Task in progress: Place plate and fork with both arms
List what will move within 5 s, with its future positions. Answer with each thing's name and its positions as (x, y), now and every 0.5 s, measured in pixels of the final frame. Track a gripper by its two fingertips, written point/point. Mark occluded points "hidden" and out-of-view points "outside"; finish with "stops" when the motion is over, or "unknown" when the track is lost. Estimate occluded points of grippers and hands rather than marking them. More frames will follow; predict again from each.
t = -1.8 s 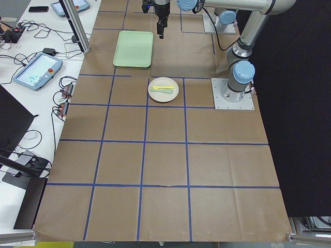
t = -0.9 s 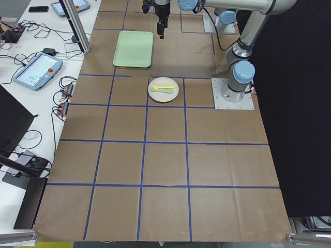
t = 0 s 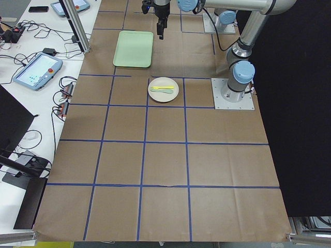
round cream plate: (163, 89) (163, 89) (163, 89) (163, 89) (163, 89) (163, 89) (163, 89) (163, 89) (163, 89) (162, 88) (159, 83)
pale green spoon: (163, 91) (163, 91) (163, 91) (163, 91) (163, 91) (163, 91) (163, 91) (163, 91) (163, 91) (162, 89) (159, 84)
robot's left gripper: (162, 40)/(165, 29) (162, 41)/(165, 31) (160, 54)/(161, 43) (162, 77)/(164, 65) (167, 90)/(167, 77) (164, 97)/(164, 84) (156, 105)/(158, 92) (157, 108)/(159, 96) (160, 106)/(161, 98) (161, 103)/(162, 99) (161, 99)/(161, 99)

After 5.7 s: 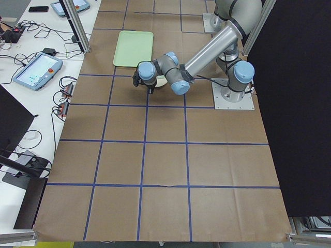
round cream plate: (155, 75) hidden hidden hidden (130, 49) stops
pale green spoon: (154, 77) hidden hidden hidden hidden hidden hidden (130, 50) stops
robot's left gripper: (155, 89)/(155, 89) (144, 73)/(144, 73) (132, 62)/(132, 61) (129, 58)/(129, 58) (128, 58)/(128, 58) (128, 57)/(128, 56) (130, 54)/(132, 44) (144, 37)/(146, 26) (163, 26)/(166, 16) (165, 28)/(167, 18) (165, 37)/(167, 27)
robot's right gripper: outside outside outside outside outside outside outside outside outside outside (151, 4)/outside

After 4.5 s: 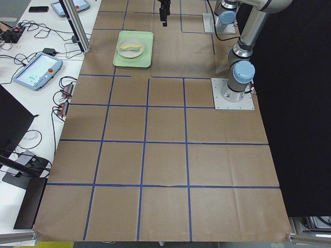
robot's left gripper: (165, 28)/(168, 18) (165, 37)/(167, 27) (165, 39)/(167, 28) (165, 40)/(167, 30) (165, 41)/(167, 30) (167, 42)/(168, 32) stops
robot's right gripper: outside (151, 3)/outside (141, 17)/(141, 10) (135, 32)/(135, 24) (134, 39)/(134, 34) (133, 43)/(133, 41) (133, 45)/(133, 43) (134, 48)/(134, 45) stops

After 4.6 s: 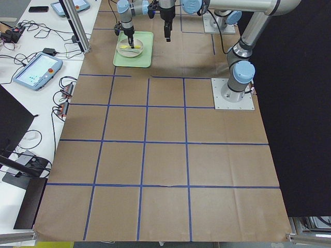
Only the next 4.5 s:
yellow plastic fork: (130, 47) (132, 40) (133, 34) (135, 30) (135, 32) (135, 35) stops
robot's right gripper: (133, 48)/(133, 47) (133, 47)/(133, 46) (134, 40)/(135, 38) (139, 30)/(139, 28) (139, 34)/(139, 32) (137, 37)/(137, 35) (134, 33)/(135, 27) (141, 17)/(142, 10) (157, 2)/outside outside

